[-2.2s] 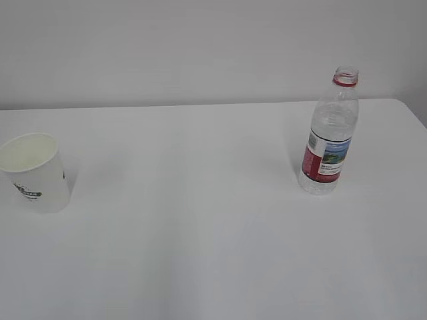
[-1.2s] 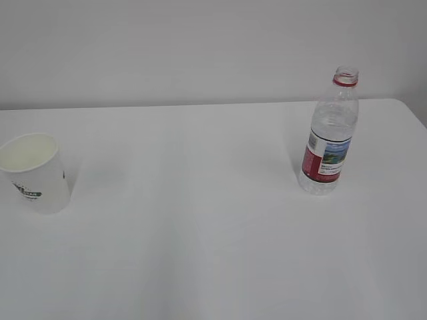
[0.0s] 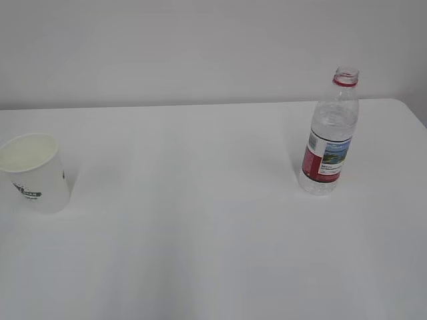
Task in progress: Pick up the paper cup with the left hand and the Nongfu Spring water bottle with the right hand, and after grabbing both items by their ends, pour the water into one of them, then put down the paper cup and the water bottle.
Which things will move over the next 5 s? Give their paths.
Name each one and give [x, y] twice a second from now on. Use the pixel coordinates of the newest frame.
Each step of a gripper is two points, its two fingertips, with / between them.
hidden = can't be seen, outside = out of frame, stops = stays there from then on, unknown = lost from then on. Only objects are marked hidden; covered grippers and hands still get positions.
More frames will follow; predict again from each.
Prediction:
robot's left gripper: outside outside outside outside outside [1, 103]/[32, 100] outside/[7, 142] outside/[7, 178] [9, 223]/[36, 224] stops
robot's right gripper: outside outside outside outside outside [420, 86]/outside [417, 133]/outside [402, 164]/outside [368, 176]/[407, 167] [350, 193]/[387, 187] [334, 182]/[374, 174]

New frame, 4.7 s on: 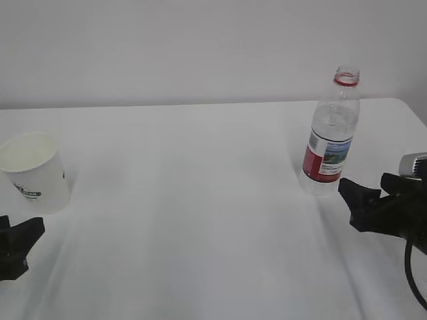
clear water bottle with red label: [330, 133] [330, 133] [330, 133] [330, 133] [330, 133] [330, 133] [330, 134] [332, 135] [338, 138] [351, 139] [369, 131]
robot's left gripper: [11, 224]/[38, 225] [11, 224]/[38, 225] [0, 223]/[37, 223] stops
robot's right gripper: [343, 187]/[380, 181] [328, 180]/[367, 172] [317, 171]/[354, 164] [307, 159]/[342, 151] [300, 153]/[334, 146] [302, 149]/[332, 143] [304, 148]/[328, 143] [302, 149]/[324, 144] [307, 152]/[330, 146] [320, 159]/[344, 153] [333, 147]/[359, 140]

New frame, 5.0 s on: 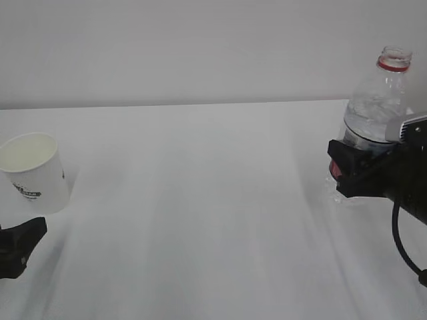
white paper cup: [35, 173] [35, 173] [35, 173] [35, 173] [35, 173] [35, 173] [35, 173] [35, 171] [35, 169] [63, 168] [95, 166]
robot's left gripper: [2, 224]/[39, 225] outside/[34, 217] outside/[38, 188] [5, 194]/[50, 187] [10, 195]/[54, 188] [7, 196]/[50, 189] [27, 187]/[68, 181] [27, 182]/[67, 174] [30, 181]/[64, 175] [55, 171]/[87, 170] [104, 163]/[130, 171]

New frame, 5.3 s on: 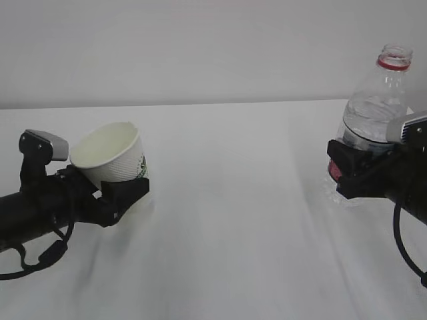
white paper cup: [113, 165] [159, 174] [195, 184] [216, 198] [238, 211] [249, 223] [258, 234] [262, 240] [263, 241] [263, 243] [266, 243]
clear water bottle with red label: [369, 130] [369, 130] [372, 133] [379, 142] [386, 151] [390, 150] [393, 148] [397, 145] [402, 141] stops
robot's left gripper: [121, 174]/[144, 184] [161, 191]/[180, 207] [216, 191]/[233, 215] [237, 209]/[256, 238] [241, 217]/[258, 247] [243, 227]/[260, 258] [259, 244]/[276, 280] [259, 242]/[276, 278] [258, 241]/[276, 276] [262, 248]/[279, 284] [266, 242]/[283, 278]
robot's right gripper: [332, 148]/[358, 140] [332, 148]/[358, 140] [332, 148]/[357, 140] [335, 142]/[361, 133] [344, 168]/[371, 157] [356, 181]/[384, 169] [357, 182]/[385, 171] [355, 168]/[383, 157] [368, 161]/[397, 151] [372, 164]/[402, 152] [373, 170]/[401, 151]

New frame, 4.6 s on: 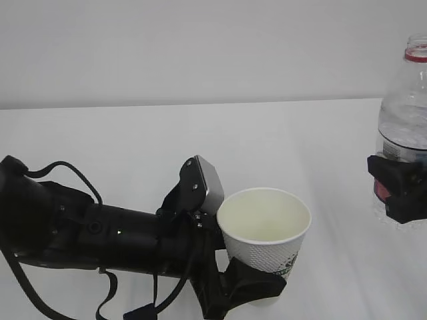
white paper cup: [264, 243] [267, 243] [270, 243] [275, 244] [282, 245] [290, 245] [294, 246] stops
clear water bottle with red label: [407, 137] [404, 141] [400, 146] [398, 151] [396, 157] [394, 163] [393, 168] [392, 171] [391, 167] [389, 161] [388, 155]
robot's left gripper: [261, 248]/[278, 284] [266, 242]/[283, 279] [266, 243]/[282, 280] [271, 242]/[286, 280] [288, 256]/[304, 299] [285, 249]/[303, 289] stops
robot's right gripper: [372, 165]/[401, 151] [374, 173]/[401, 153] [375, 176]/[400, 152] [376, 178]/[399, 150] [378, 179]/[398, 149] [379, 180]/[396, 148] [381, 181]/[394, 147] [383, 181]/[393, 147] [382, 173]/[391, 139] [380, 161]/[390, 127] [381, 153]/[391, 119]

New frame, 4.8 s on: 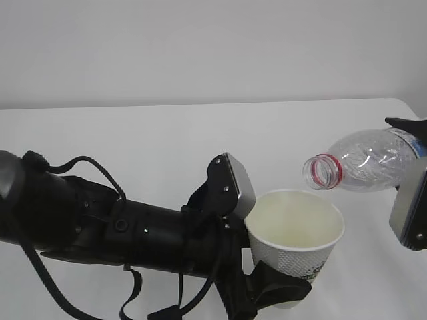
clear water bottle with red label: [388, 157] [388, 152] [388, 148] [388, 146] [388, 146] [389, 145] [391, 142] stops
robot's right gripper: [380, 158]/[390, 124] [383, 152]/[393, 118] [384, 146]/[395, 112] [385, 144]/[395, 109] [385, 144]/[395, 109] [386, 143]/[397, 108] [388, 140]/[400, 106] stops

